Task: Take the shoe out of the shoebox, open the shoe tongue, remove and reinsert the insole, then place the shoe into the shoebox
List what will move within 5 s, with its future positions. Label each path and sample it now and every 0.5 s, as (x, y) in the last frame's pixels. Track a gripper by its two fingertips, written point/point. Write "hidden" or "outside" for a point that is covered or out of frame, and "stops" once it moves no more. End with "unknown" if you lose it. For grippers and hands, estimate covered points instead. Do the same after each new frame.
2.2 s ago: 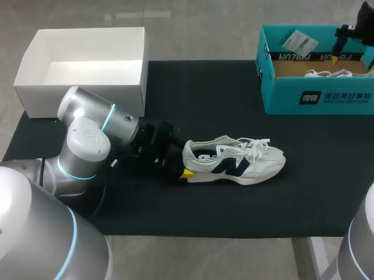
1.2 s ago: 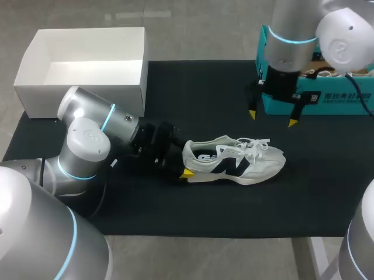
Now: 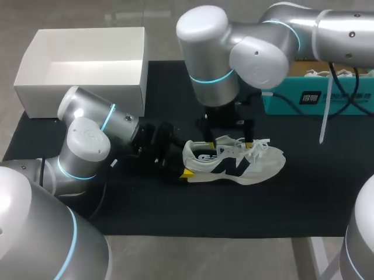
robot's right gripper: (216, 147)/(246, 148) (213, 152)/(242, 150) (221, 151)/(248, 148) (235, 145)/(244, 144) (250, 143)/(251, 143) (267, 146)/(268, 146) (273, 153)/(278, 153) (262, 149)/(286, 152) (247, 138)/(277, 142) (241, 129)/(272, 128) (229, 133)/(255, 123)

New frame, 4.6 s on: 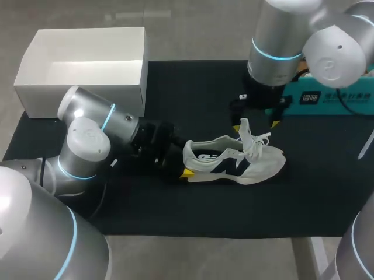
robot's right gripper: (238, 130)/(269, 127) (228, 135)/(252, 123) (219, 145)/(233, 124) (228, 148)/(241, 127) (219, 146)/(222, 134) (222, 139)/(222, 139) (221, 141)/(221, 140) (218, 146)/(218, 146) (222, 151)/(222, 151) (224, 154)/(224, 154) (228, 145)/(228, 145)

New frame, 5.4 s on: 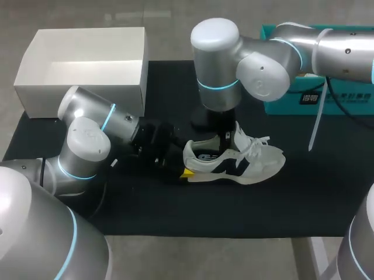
black insole with white logo: (233, 163) (233, 163) (233, 163) (233, 164) (233, 163) (233, 162) (233, 158) (231, 154) (229, 150) (226, 142) (220, 125)
robot's right gripper: (227, 150)/(227, 150) (228, 156)/(229, 155) (227, 157)/(227, 152) (226, 163)/(226, 156) (227, 163)/(227, 163) (228, 157)/(228, 157) (227, 150)/(227, 149) (226, 145)/(226, 145) (232, 144)/(232, 143) (220, 133)/(220, 133) (214, 113)/(214, 113)

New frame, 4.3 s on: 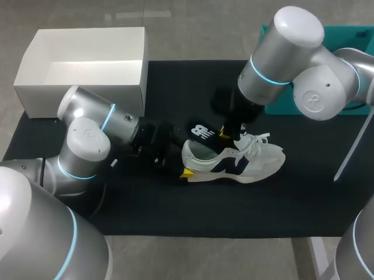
black insole with white logo: (227, 148) (222, 131) (217, 114) (213, 101) (213, 101) (203, 67) (207, 63) (215, 69) (218, 68) (226, 91) (235, 118)
robot's right gripper: (224, 137)/(224, 137) (215, 121)/(215, 120) (209, 97)/(209, 96) (211, 89)/(211, 89) (211, 89)/(211, 89) (205, 54)/(205, 54) (212, 49)/(212, 48) (220, 57)/(221, 57) (225, 57)/(226, 57) (233, 75)/(233, 75) (244, 104)/(244, 103)

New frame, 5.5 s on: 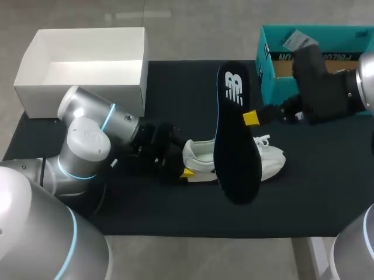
robot's left gripper: (197, 156)/(194, 174) (197, 156)/(194, 174) (197, 156)/(194, 174) (194, 155)/(190, 175) (192, 148)/(189, 168) (187, 145)/(188, 166) (189, 136)/(188, 159) (191, 136)/(189, 159) (192, 136)/(190, 159) (197, 132)/(195, 155) (213, 126)/(212, 147)

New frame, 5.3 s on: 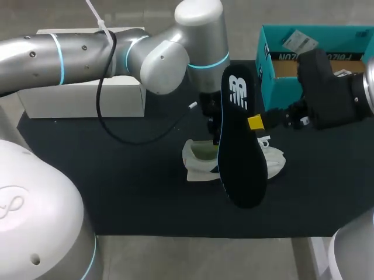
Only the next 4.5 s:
white sneaker: (234, 160) (234, 160) (234, 159) (232, 156) (223, 142) (214, 133) (209, 128) (209, 128) (211, 130) (213, 133)
robot's left gripper: (222, 129)/(221, 147) (228, 136)/(227, 147) (229, 144)/(229, 145) (229, 144)/(229, 145) (224, 128)/(224, 128) (220, 119)/(219, 120) (216, 119)/(216, 119) (217, 118)/(216, 118) (221, 121)/(220, 121) (220, 124)/(219, 123)

